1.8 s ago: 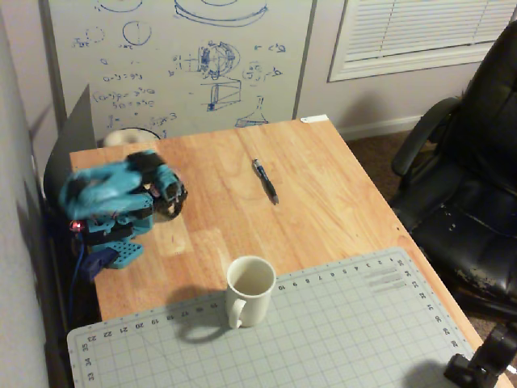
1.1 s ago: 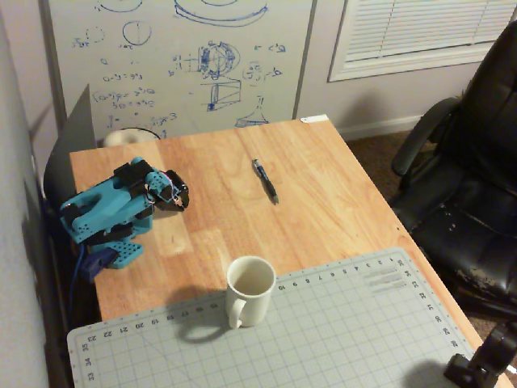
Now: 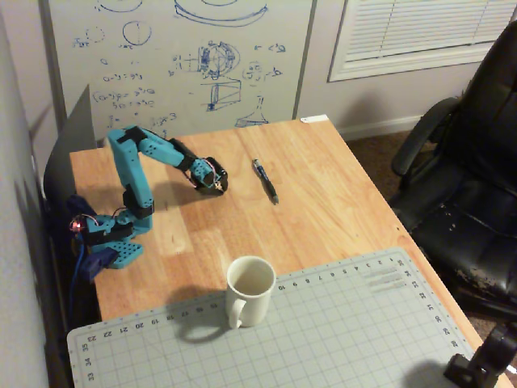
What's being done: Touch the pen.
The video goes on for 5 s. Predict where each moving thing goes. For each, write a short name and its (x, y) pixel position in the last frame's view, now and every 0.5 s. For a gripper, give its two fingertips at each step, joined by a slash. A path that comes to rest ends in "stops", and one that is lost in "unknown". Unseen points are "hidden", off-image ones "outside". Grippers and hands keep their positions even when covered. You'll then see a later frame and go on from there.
robot gripper: (221, 195)/(224, 193) (224, 193)/(226, 192) (203, 181)/(206, 179) (211, 166)/(213, 164) (229, 163)/(232, 162) (229, 180)/(232, 179) (230, 179)/(233, 178) (234, 156)/(236, 156) (227, 158)/(229, 157) (229, 157)/(231, 155) (250, 156)/(253, 154)

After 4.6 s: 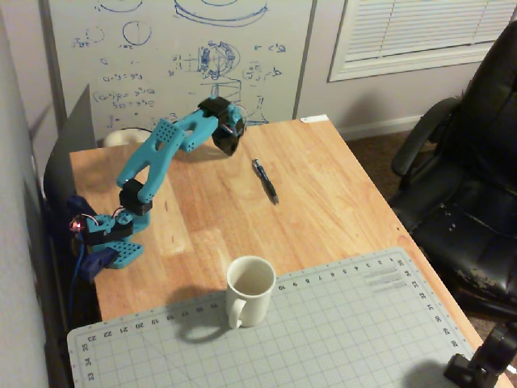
robot gripper: (230, 156)/(233, 154) (255, 156)/(258, 154) (269, 162)/(273, 160) (269, 168)/(274, 166) (265, 173)/(271, 171) (262, 173)/(268, 171) (262, 173)/(268, 172) stops

